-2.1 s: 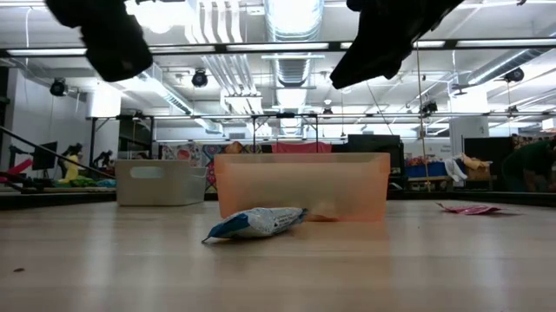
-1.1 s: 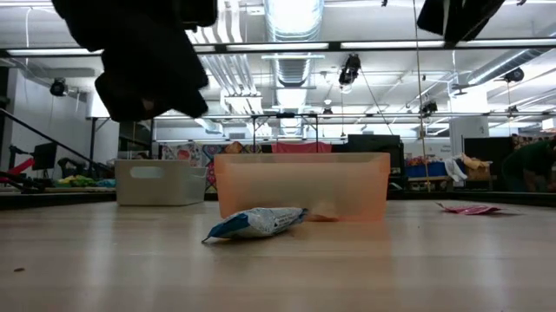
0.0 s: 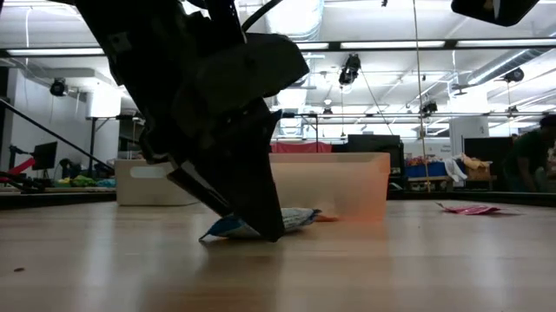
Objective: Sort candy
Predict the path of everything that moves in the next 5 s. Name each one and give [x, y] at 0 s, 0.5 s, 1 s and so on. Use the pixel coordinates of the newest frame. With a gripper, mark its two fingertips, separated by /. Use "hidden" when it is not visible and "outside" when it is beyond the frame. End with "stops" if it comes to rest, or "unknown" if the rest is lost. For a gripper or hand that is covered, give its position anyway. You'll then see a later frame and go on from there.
blue and white candy packet: [260, 223] [215, 191] [185, 44] [165, 73] hidden hidden hidden hidden hidden hidden hidden
robot's left gripper: [250, 234]/[270, 239] [211, 197]/[212, 197] [186, 43]/[187, 43] [166, 91]/[167, 91] [157, 155]/[157, 156] [157, 158]/[161, 160] [174, 135]/[180, 136] [183, 105]/[188, 103] [181, 108]/[186, 105] [174, 113]/[179, 109] [157, 106]/[161, 98]
robot's right gripper: outside/[510, 15] outside/[491, 19] outside/[457, 26] [446, 13]/[427, 34] [392, 48]/[385, 59] [393, 51]/[387, 63] [412, 61]/[404, 72] [412, 61]/[405, 73] [426, 75]/[421, 83] [442, 114]/[442, 114] [454, 153]/[457, 147]

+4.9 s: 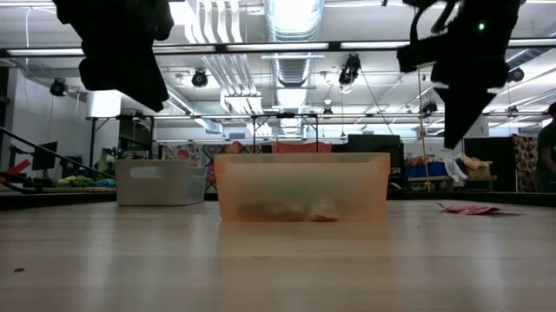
robot's left gripper: [160, 107]/[164, 100] [150, 102]/[154, 94] [150, 102]/[154, 94] [157, 101]/[161, 94] stops
robot's right gripper: [450, 145]/[452, 141] [468, 172]/[472, 165] [473, 176]/[478, 170] [456, 168]/[463, 167] [476, 211]/[483, 207] [468, 210]/[469, 210] [453, 182]/[453, 182] [428, 160]/[434, 162] [427, 191]/[441, 188] [436, 212]/[447, 208] [439, 209]/[439, 209]

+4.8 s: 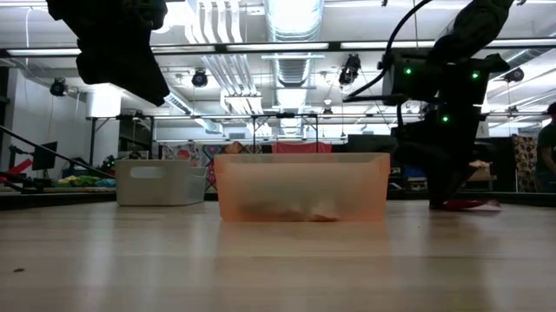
robot's left gripper: [161, 101]/[165, 95] [161, 101]/[165, 95] [161, 101]/[165, 94] [164, 99]/[168, 93] [195, 54]/[196, 49] [196, 52]/[197, 47] [195, 53]/[197, 47] [195, 53]/[197, 48] [196, 52]/[198, 47] [204, 43]/[206, 36] [218, 41]/[221, 33]
robot's right gripper: [440, 212]/[442, 211] [427, 189]/[427, 189] [415, 148]/[415, 148] [444, 156]/[446, 156] [431, 168]/[447, 169] [449, 210]/[460, 202] [446, 219]/[452, 215] [442, 205]/[442, 205] [431, 163]/[431, 163] [470, 195]/[470, 195] [462, 203]/[462, 203]

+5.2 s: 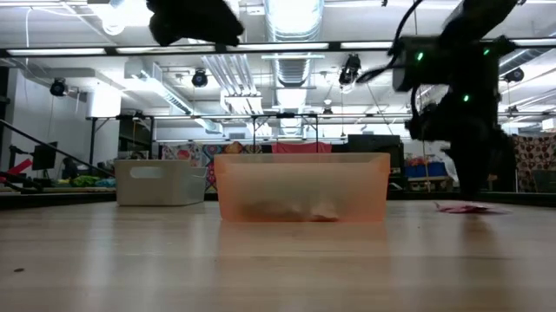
red Skittles wrapper: [471, 209] [472, 210] [463, 210] [461, 217] [480, 224] [485, 225] [485, 225] [456, 232] [447, 235] [449, 233] [451, 226]
robot's left gripper: [236, 40]/[239, 32] [321, 20]/[325, 15] [345, 53]/[352, 50] [345, 52]/[351, 48] [343, 38]/[347, 32] [403, 57]/[414, 49] [413, 107]/[425, 104] [416, 104]/[428, 100] [407, 185]/[419, 189] [403, 208]/[415, 214] [400, 231]/[412, 239]
robot's right gripper: [469, 197]/[469, 197] [461, 169]/[461, 169] [471, 208]/[471, 208] [473, 217]/[473, 217] [466, 170]/[466, 170] [498, 169]/[498, 170] [486, 192]/[486, 192] [464, 219]/[464, 219] [475, 148]/[475, 149] [506, 190]/[506, 194] [464, 193]/[474, 216]

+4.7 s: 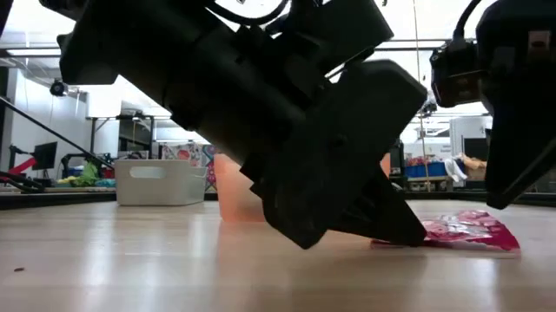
red Skittles wrapper: [450, 231] [451, 222] [453, 213] [415, 149] [334, 76] [299, 95] hidden hidden hidden hidden hidden
robot's left gripper: [400, 226]/[412, 234] [399, 232]/[412, 240] [406, 228]/[419, 236] [334, 40]/[338, 29] outside [72, 29]/[66, 24] outside outside outside outside outside
robot's right gripper: [492, 189]/[495, 201] [451, 202]/[460, 232] [440, 220]/[441, 222] [411, 114]/[411, 114] [308, 48]/[308, 48] [295, 98]/[295, 98] [303, 130]/[303, 131] [298, 120]/[301, 121] [294, 116]/[296, 117] stops

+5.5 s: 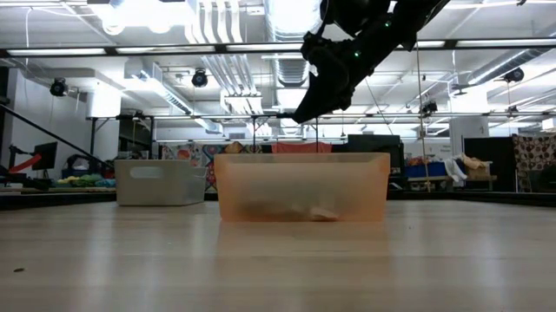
blue and white candy packet: hidden [7, 24] [123, 60] [157, 114] [162, 158] hidden hidden hidden hidden hidden hidden
robot's left gripper: outside outside [155, 57]/[156, 57] [179, 119]/[179, 119] [163, 153]/[168, 153] [180, 123]/[187, 122] [197, 55]/[203, 51] [197, 60]/[204, 55] [199, 56]/[205, 50] stops
robot's right gripper: [296, 118]/[298, 120] [301, 114]/[303, 116] [314, 78]/[315, 81] [339, 92]/[339, 96] [342, 90]/[342, 95] [381, 91]/[382, 97] [501, 84]/[499, 93] outside outside outside outside

